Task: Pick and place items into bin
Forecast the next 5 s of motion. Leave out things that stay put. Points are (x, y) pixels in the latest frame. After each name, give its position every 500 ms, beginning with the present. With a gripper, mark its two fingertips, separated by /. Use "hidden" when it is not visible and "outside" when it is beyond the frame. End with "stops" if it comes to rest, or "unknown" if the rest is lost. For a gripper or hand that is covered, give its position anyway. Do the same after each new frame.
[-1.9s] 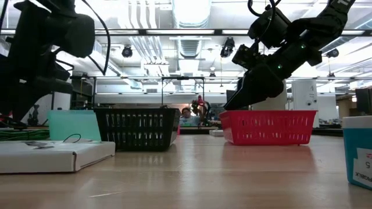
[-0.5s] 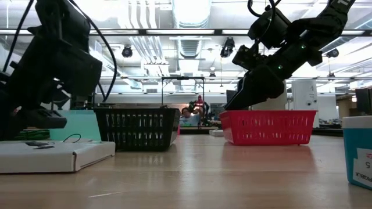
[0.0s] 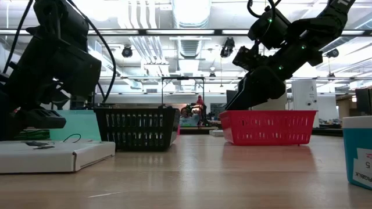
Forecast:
green coiled cable: (13, 135) (13, 135) (16, 135) (19, 135) (20, 135) (17, 131) (24, 117) (36, 96) (51, 79) (82, 68) (100, 65)
mint green bin: (85, 126) (85, 126) (91, 126) (95, 125) stops
robot's left gripper: outside outside outside outside outside outside outside (3, 93)/(2, 93) (28, 83)/(28, 82) (67, 71)/(67, 70) (85, 73)/(84, 73)

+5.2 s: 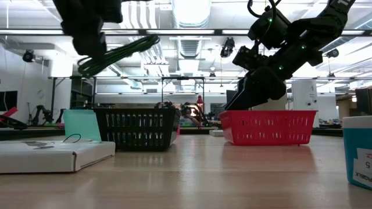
green coiled cable: (117, 55) (141, 46) (156, 57) (157, 69) (137, 85) (119, 99) hidden hidden hidden hidden hidden
robot's left gripper: (105, 63)/(105, 63) (133, 56)/(133, 56) (152, 73)/(152, 73) (153, 79)/(153, 79) (129, 95)/(129, 94) (112, 111)/(112, 111) (98, 126)/(98, 126) stops

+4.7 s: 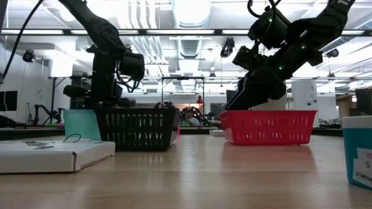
robot's left gripper: (98, 128)/(98, 128) (95, 127)/(101, 129) (101, 125)/(110, 126) (114, 120)/(123, 120) (128, 111)/(135, 110) (131, 97)/(138, 93) (127, 81)/(133, 74) (94, 63)/(104, 51) (50, 50)/(65, 36) outside outside

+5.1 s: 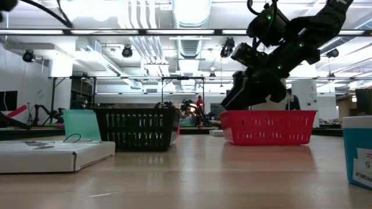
robot's right gripper: (225, 109)/(221, 106) (212, 93)/(209, 90) stops

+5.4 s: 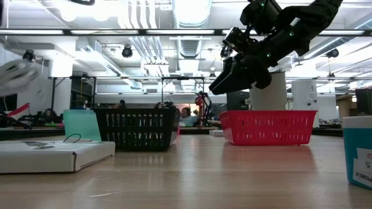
white bundled cable: (3, 82) (45, 63) (98, 58) (134, 63) (164, 59) (183, 56) (158, 57) (139, 73) (131, 96) (129, 107) hidden
robot's left gripper: outside (44, 78)/(44, 77) (95, 79)/(95, 79) (136, 80)/(136, 81) (176, 64)/(176, 64) (182, 71)/(182, 71) (151, 70)/(151, 70) (137, 83)/(137, 83) (124, 107)/(125, 106) (124, 113)/(125, 113) (115, 123)/(116, 123)

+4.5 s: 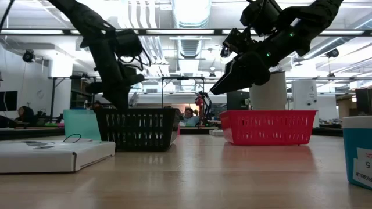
robot's left gripper: (124, 113)/(125, 113) (115, 123)/(116, 123) (114, 125)/(114, 125) (111, 127)/(111, 127) (110, 136)/(111, 136) (118, 132)/(119, 132) (116, 131)/(124, 130) (142, 104)/(148, 101) (172, 93)/(174, 94) (172, 108)/(172, 110) (174, 114)/(173, 116)

